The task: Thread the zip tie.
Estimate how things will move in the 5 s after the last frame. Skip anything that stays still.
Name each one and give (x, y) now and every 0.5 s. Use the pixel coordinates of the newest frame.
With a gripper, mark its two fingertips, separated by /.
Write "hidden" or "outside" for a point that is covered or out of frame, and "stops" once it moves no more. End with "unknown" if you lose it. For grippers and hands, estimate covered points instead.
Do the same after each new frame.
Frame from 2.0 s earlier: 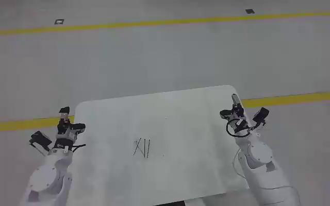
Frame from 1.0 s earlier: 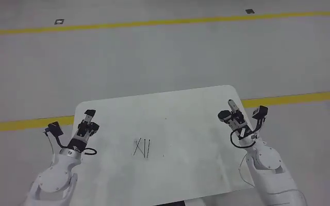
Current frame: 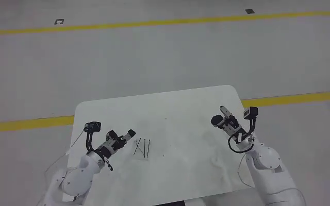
left gripper: (134, 131)/(124, 141) (145, 139)/(134, 148) (161, 145)/(148, 153) (162, 145)/(148, 152) (158, 144)/(144, 151) (155, 145)/(142, 151) (152, 146)/(140, 151) (149, 150)/(140, 151) stops

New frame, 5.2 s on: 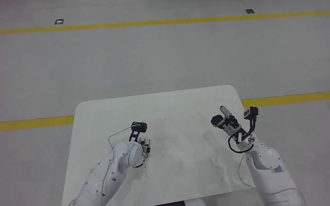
black zip tie: (145, 148) (145, 149) (146, 151) (151, 154) (167, 164) (172, 167) (174, 167) (175, 169) stops
left gripper: (149, 150)/(141, 149) (147, 150)/(144, 150) (148, 153)/(146, 153) (153, 156)/(150, 156) (168, 163)/(166, 164) (174, 165)/(172, 165) (176, 165)/(174, 166) (177, 167)/(175, 168) stops
right gripper: (221, 107)/(213, 119) (221, 107)/(213, 119) (221, 107)/(213, 119) (216, 112)/(210, 123) (195, 133)/(195, 140) (187, 141)/(186, 146) (181, 147)/(181, 151) (179, 150)/(179, 152) (178, 152)/(177, 154) (176, 154)/(176, 155) (175, 156)/(175, 157)

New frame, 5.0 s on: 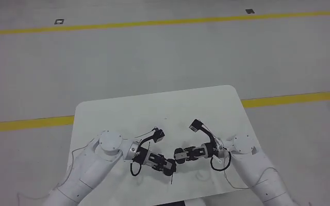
black zip tie: (173, 170) (173, 170) (175, 162) (177, 154) (179, 147) (179, 143) (179, 136) (179, 131) (177, 129) stops
left gripper: (175, 168)/(173, 169) (175, 168)/(173, 169) (175, 164)/(172, 167) (175, 159)/(170, 164) (176, 155)/(169, 162) (177, 153)/(171, 159) (179, 139)/(172, 143) (179, 132)/(172, 138) (178, 127)/(171, 136) (178, 125)/(173, 135) (178, 126)/(174, 134)
right gripper: (175, 156)/(175, 157) (174, 156)/(174, 157) (177, 151)/(177, 152) (179, 145)/(179, 147) (181, 140)/(182, 142) (182, 136)/(183, 138) (183, 131)/(183, 133) (183, 127)/(183, 129) (181, 125)/(181, 128) (179, 126)/(179, 128) (178, 126)/(177, 128)

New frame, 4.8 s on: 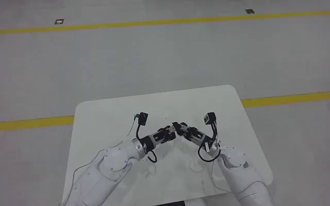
black zip tie: (175, 129) (175, 130) (174, 130) (174, 130) (174, 131) (172, 131) (165, 129) (158, 128) (146, 129) (128, 131) (111, 133)
left gripper: (178, 125)/(174, 134) (177, 127)/(174, 133) (175, 128)/(174, 132) (174, 129)/(173, 132) (175, 129)/(173, 132) (174, 129)/(173, 132) (167, 128)/(166, 130) (161, 126)/(160, 128) (150, 126)/(149, 128) (132, 128)/(131, 130) (114, 130)/(113, 132)
right gripper: (178, 126)/(177, 128) (178, 127)/(177, 129) (177, 127)/(177, 129) (177, 127)/(177, 129) (177, 127)/(176, 130) (178, 127)/(177, 131) (185, 126)/(182, 132) (191, 124)/(187, 133) (193, 123)/(189, 134) (188, 124)/(184, 134) (183, 124)/(180, 134)

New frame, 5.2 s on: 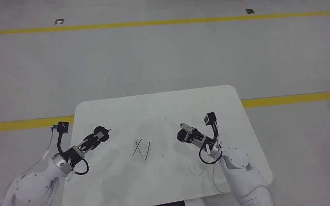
black zip tie: (104, 133) (99, 132) (94, 131) (94, 131) (87, 131) (77, 132) stops
left gripper: (107, 131)/(106, 133) (102, 130)/(102, 132) (97, 128)/(97, 130) (96, 128)/(96, 130) (89, 128)/(89, 130) (79, 129)/(80, 131) stops
right gripper: (181, 125)/(178, 134) (157, 132)/(161, 139) (133, 139)/(143, 144) (129, 140)/(139, 146) (125, 143)/(135, 148) (120, 146)/(131, 151) (118, 150)/(129, 153) (126, 149)/(135, 152) (128, 149)/(137, 152) (128, 150)/(137, 152) (131, 149)/(140, 151)

